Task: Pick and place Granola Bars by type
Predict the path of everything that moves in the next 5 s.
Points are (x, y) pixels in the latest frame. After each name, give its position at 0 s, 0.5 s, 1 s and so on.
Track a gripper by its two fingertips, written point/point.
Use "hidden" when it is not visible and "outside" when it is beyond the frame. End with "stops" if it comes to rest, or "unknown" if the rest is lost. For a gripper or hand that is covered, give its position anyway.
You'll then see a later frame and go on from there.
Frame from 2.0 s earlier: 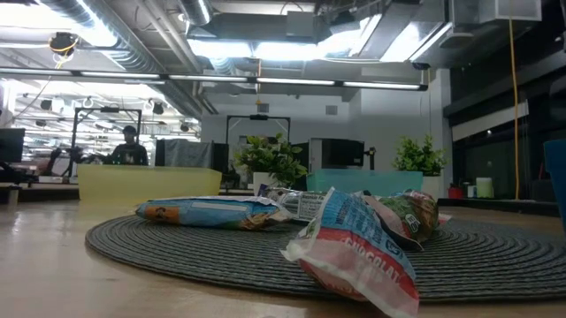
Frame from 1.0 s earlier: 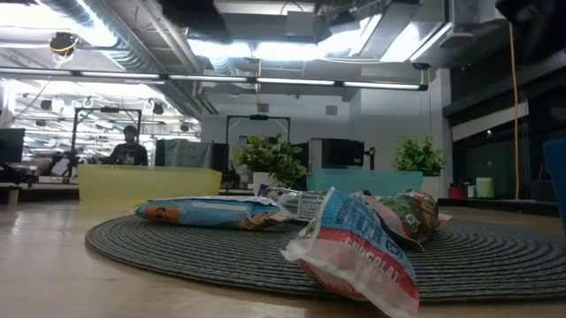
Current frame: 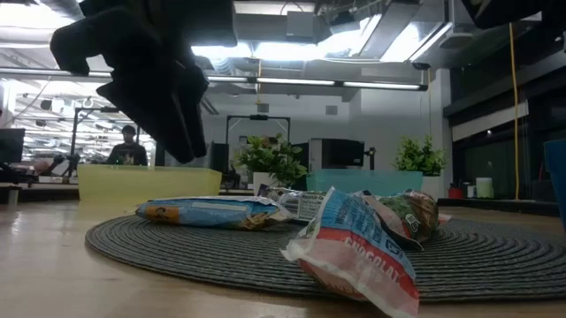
robot's left gripper: (200, 155)/(186, 160) (182, 205)/(161, 219) (175, 212)/(158, 222) (186, 184)/(186, 184) outside outside outside outside outside outside outside
robot's right gripper: outside/(484, 26) outside/(485, 25) outside/(485, 25) outside/(485, 26) outside/(485, 27) (536, 1)/(477, 27) outside outside outside outside outside

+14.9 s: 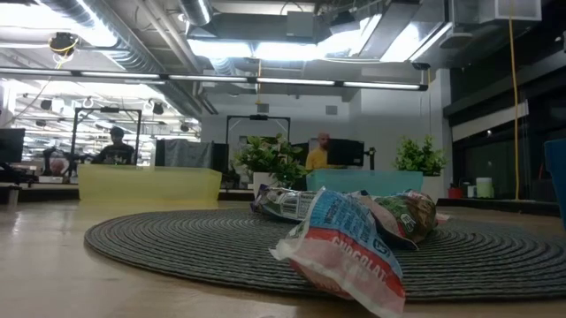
robot's left gripper: outside outside outside outside outside outside outside outside outside (244, 2)/(259, 1) (268, 7)/outside

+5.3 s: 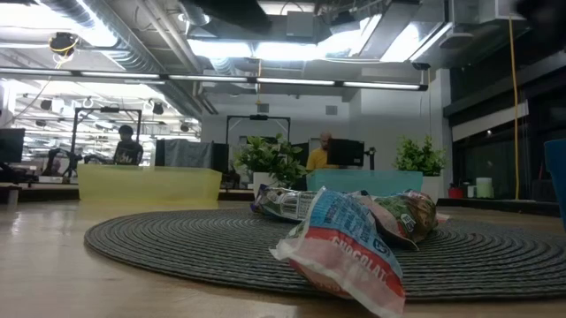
purple and yellow granola bar: (294, 201) (294, 201) (294, 201) (294, 201) (297, 188) (307, 158) (316, 127) (324, 66) (316, 47) (311, 50) (315, 58)
round gray woven placemat: (340, 250) (340, 250) (340, 250) (340, 250) (341, 250) (345, 249) (350, 248) stops
robot's left gripper: (268, 33)/(267, 30) (278, 126)/(276, 137) (277, 146)/(272, 155) (281, 156)/(275, 163) (274, 201)/(266, 213) (280, 208)/(276, 215) (288, 189)/(287, 192) (294, 86)/(293, 87) (288, 59)/(288, 61) (282, 68)/(282, 70) (292, 68)/(293, 69)
robot's right gripper: outside/(536, 52) (362, 42)/(353, 50) outside/(381, 10) outside outside outside outside outside outside outside (387, 14)/(377, 22)

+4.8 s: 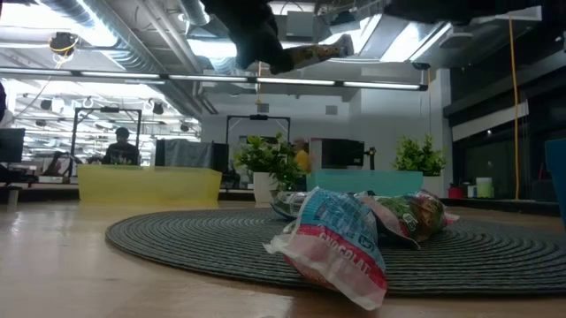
purple and yellow granola bar: (312, 54) (318, 64) (322, 62) (355, 77) (361, 126) (363, 145) (364, 163) (367, 164) hidden hidden hidden
robot's left gripper: (288, 65)/(289, 67) (297, 75)/(298, 76) (306, 76)/(307, 77) (340, 91)/(341, 91) (343, 140)/(343, 141) (344, 165)/(344, 165) (346, 177)/(347, 178) (347, 176)/(348, 177) (355, 156)/(357, 157) (332, 100)/(332, 95) (318, 15)/(313, 4)
robot's right gripper: (392, 8)/(383, 12) (383, 23)/(372, 32) (379, 29)/(370, 37) (379, 27)/(370, 34) (380, 29)/(370, 36) (380, 29)/(370, 36) (380, 30)/(371, 37) (380, 30)/(371, 37) (381, 32)/(371, 39) (384, 44)/(374, 49) (398, 74)/(386, 82)

